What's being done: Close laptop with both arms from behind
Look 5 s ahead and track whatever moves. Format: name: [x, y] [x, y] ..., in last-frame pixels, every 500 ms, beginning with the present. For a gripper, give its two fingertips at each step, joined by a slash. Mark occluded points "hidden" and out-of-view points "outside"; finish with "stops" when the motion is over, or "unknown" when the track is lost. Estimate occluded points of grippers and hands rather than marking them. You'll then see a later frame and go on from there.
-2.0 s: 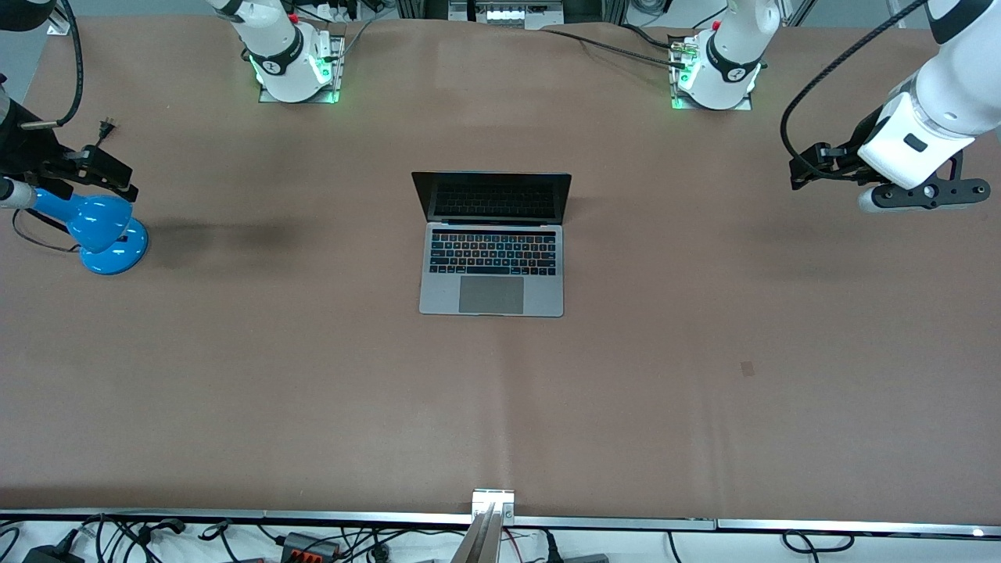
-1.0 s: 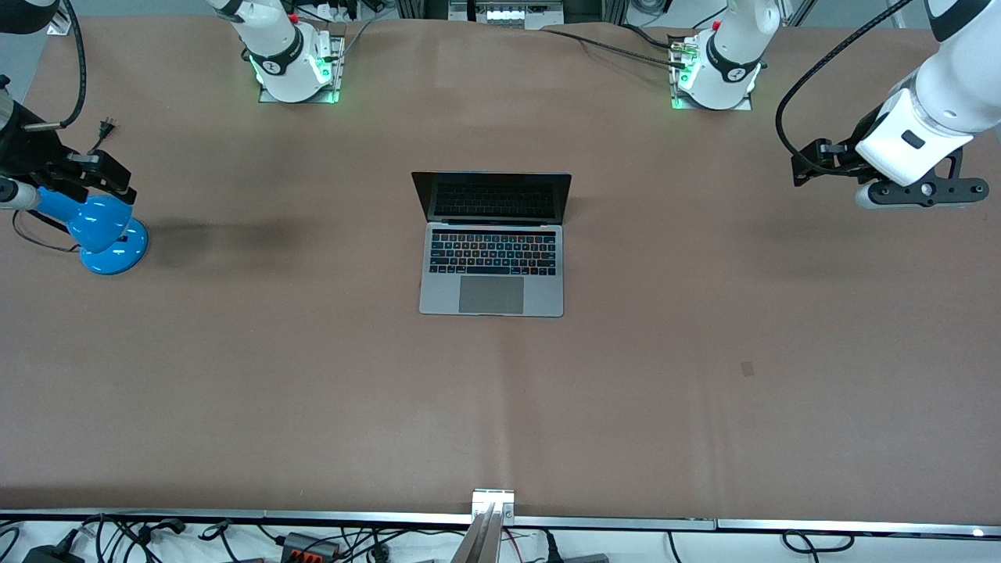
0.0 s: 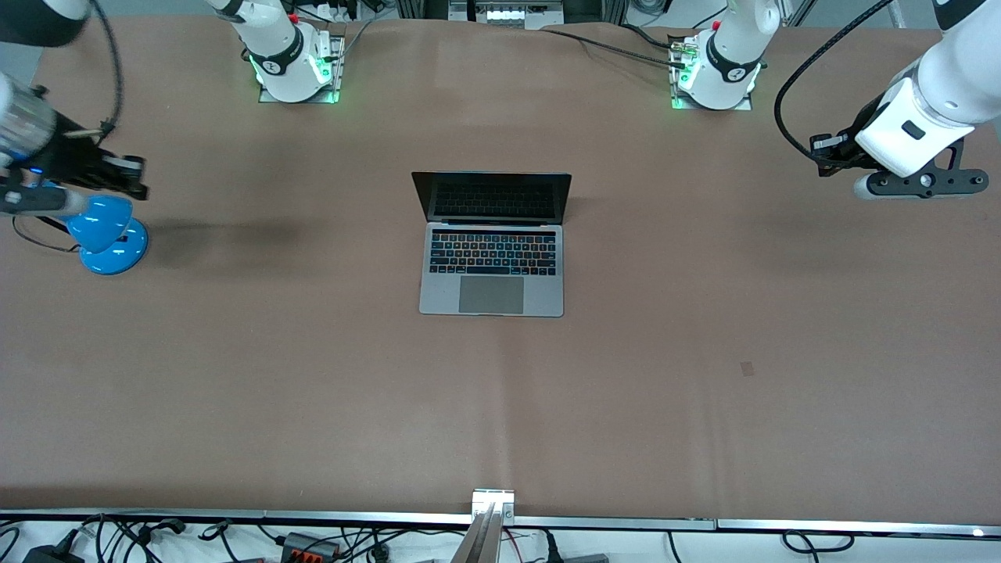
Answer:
silver laptop: [493, 244] [493, 244] [493, 244] [493, 244] [493, 244] [493, 244] [493, 252] [493, 263] stops
robot's left gripper: [820, 171]/[821, 171] [755, 153]/[758, 153] [722, 152]/[722, 152] [645, 155]/[645, 155] [590, 153]/[591, 153] [561, 165]/[562, 165] [554, 189]/[555, 189] [552, 215]/[553, 215] [557, 240]/[557, 240] [557, 254]/[558, 254] [546, 262]/[546, 262]
robot's right gripper: [147, 195]/[148, 195] [252, 181]/[252, 181] [329, 158]/[330, 158] [406, 142]/[407, 142] [427, 151]/[427, 151] [426, 162]/[426, 162] [426, 177]/[426, 177] [422, 202]/[422, 202] [414, 237]/[414, 237] [424, 262]/[424, 262] [431, 280]/[432, 280]

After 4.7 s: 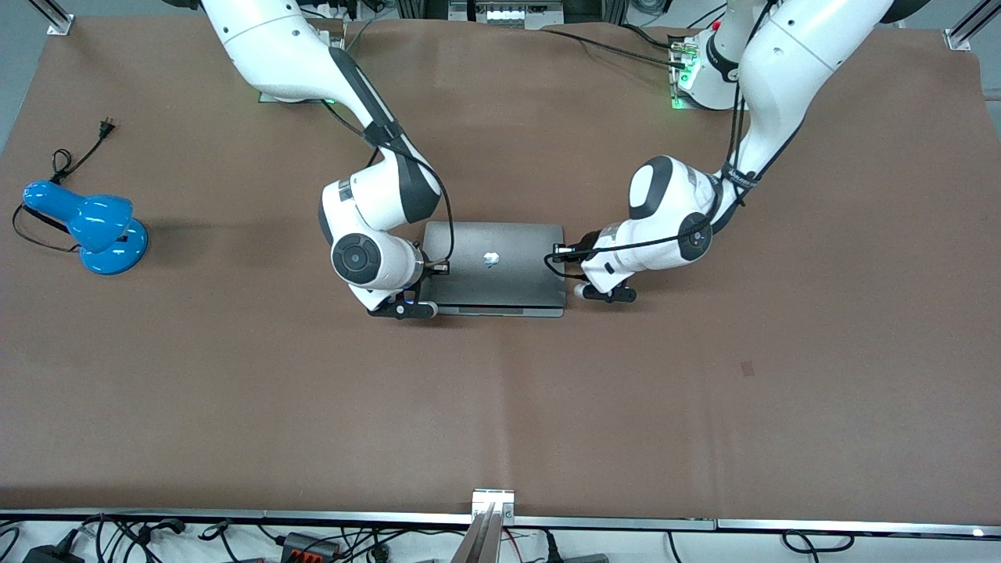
robot's left gripper: [552, 258]/[553, 258] [543, 265]/[543, 265] [541, 266]/[541, 266] [541, 266]/[541, 266] [546, 270]/[546, 270] [560, 261]/[560, 261] [599, 257]/[600, 257] [673, 237]/[673, 237] [791, 185]/[793, 185] [796, 179]/[823, 179] [790, 180]/[848, 180]
robot's right gripper: [427, 269]/[428, 269] [433, 281]/[433, 281] [436, 286]/[436, 286] [401, 295]/[401, 295] [367, 292]/[368, 292] [347, 286]/[348, 286] [313, 288]/[334, 290] [236, 289]/[287, 299] [200, 284]/[253, 294] [119, 283]/[173, 293] [50, 275]/[111, 277]

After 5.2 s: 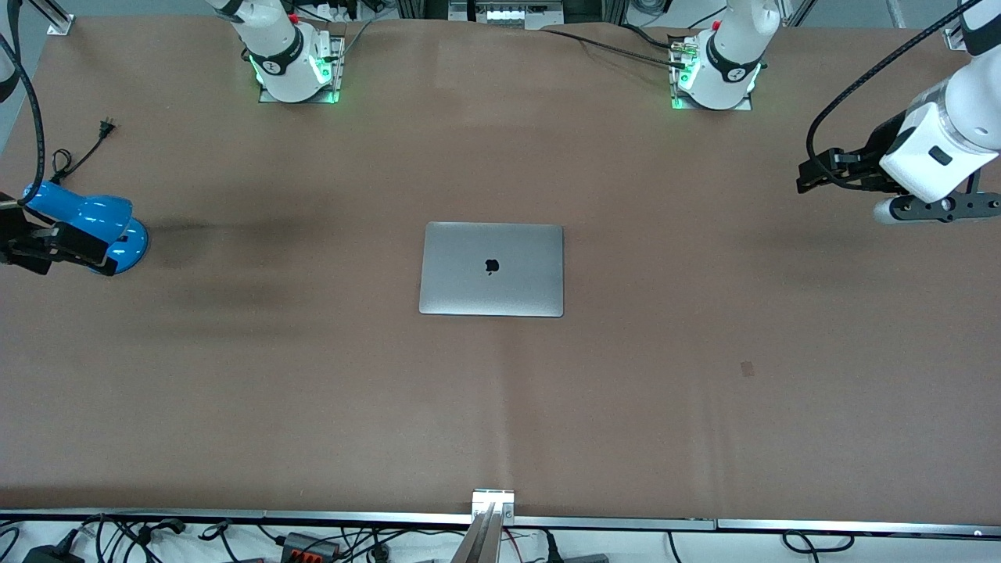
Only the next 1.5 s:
robot's right gripper: [51, 268]/[113, 270] [63, 231]/[124, 232] [82, 191]/[141, 192] [84, 186]/[143, 187]

